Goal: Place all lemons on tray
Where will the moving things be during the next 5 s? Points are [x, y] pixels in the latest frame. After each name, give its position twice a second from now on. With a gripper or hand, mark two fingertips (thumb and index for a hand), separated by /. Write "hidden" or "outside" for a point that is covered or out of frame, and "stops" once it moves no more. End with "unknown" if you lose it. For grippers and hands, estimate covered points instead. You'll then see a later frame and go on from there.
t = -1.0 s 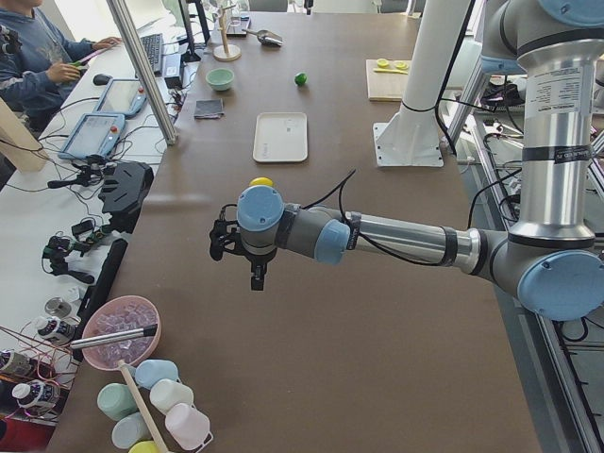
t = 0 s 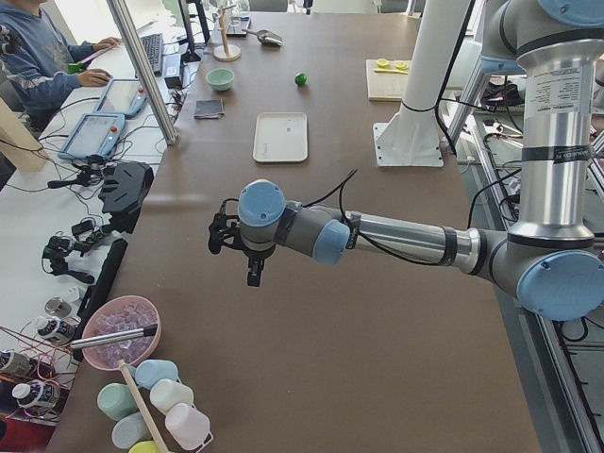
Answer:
left gripper: [253, 286]/[254, 284] [251, 287]/[252, 286] [250, 289]/[251, 287] [247, 293]/[249, 291] [244, 283]/[246, 281] [241, 246]/[242, 244] [256, 213]/[258, 209] [271, 181]/[274, 176] [270, 186]/[273, 180] [268, 191]/[273, 185] [265, 192]/[270, 185]
right gripper: [308, 14]/[310, 14] [307, 14]/[309, 14] [307, 13]/[309, 13] [307, 13]/[309, 13] [304, 14]/[306, 14] [296, 18]/[297, 18] [291, 38]/[292, 36] [286, 59]/[287, 55] [291, 66]/[292, 62] [295, 74]/[297, 69] [298, 78]/[302, 73]
hand on the left: [102, 73]/[112, 78] [102, 73]/[112, 78] [101, 73]/[112, 78] [101, 73]/[112, 78] [101, 73]/[112, 78] [101, 73]/[112, 78] [101, 73]/[112, 78] [101, 73]/[112, 78] [111, 67]/[121, 71] [120, 62]/[130, 65] [113, 65]/[124, 69]

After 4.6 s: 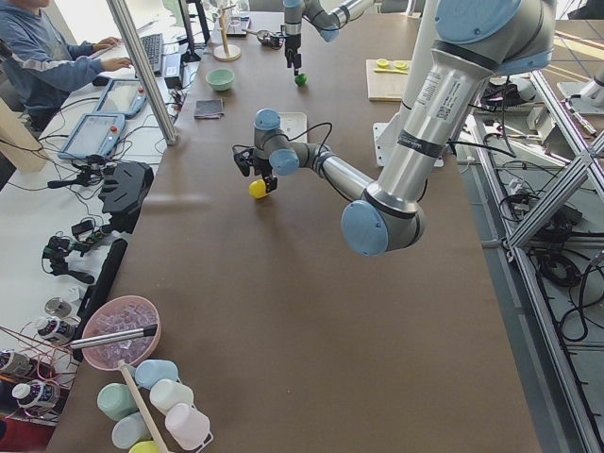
yellow lemon: [261, 188] [259, 186] [257, 184] [255, 170] [254, 157] [265, 145] [266, 146] stops
green lime: [300, 79] [301, 80] [302, 80] [297, 80] [293, 80] hidden hidden hidden hidden hidden [276, 123]
left gripper: [268, 193]/[273, 186] [265, 192]/[270, 185] [261, 191]/[267, 183] [259, 177]/[265, 170] [259, 164]/[264, 157] [269, 153]/[274, 146] [273, 150]/[276, 143] [264, 159]/[266, 154] [251, 181]/[252, 178] [247, 228]/[244, 225] [243, 275]/[237, 271]
right gripper: [296, 76]/[298, 71] [299, 78]/[303, 74] [301, 81]/[307, 76] [297, 81]/[303, 76] [292, 82]/[298, 77] [283, 95]/[289, 90] [279, 110]/[284, 105] [274, 101]/[277, 96] [269, 74]/[270, 71] [279, 47]/[280, 45] [289, 20]/[291, 19]
hand on the left: [122, 60]/[132, 63] [111, 67]/[122, 71] [101, 73]/[111, 78] stops
hand on the right: [111, 46]/[121, 41] [105, 39]/[111, 34] [97, 31]/[100, 28] [77, 18]/[76, 13] [62, 8]/[58, 2] [101, 29]/[105, 22] [119, 40]/[135, 34] [123, 43]/[143, 38] stops

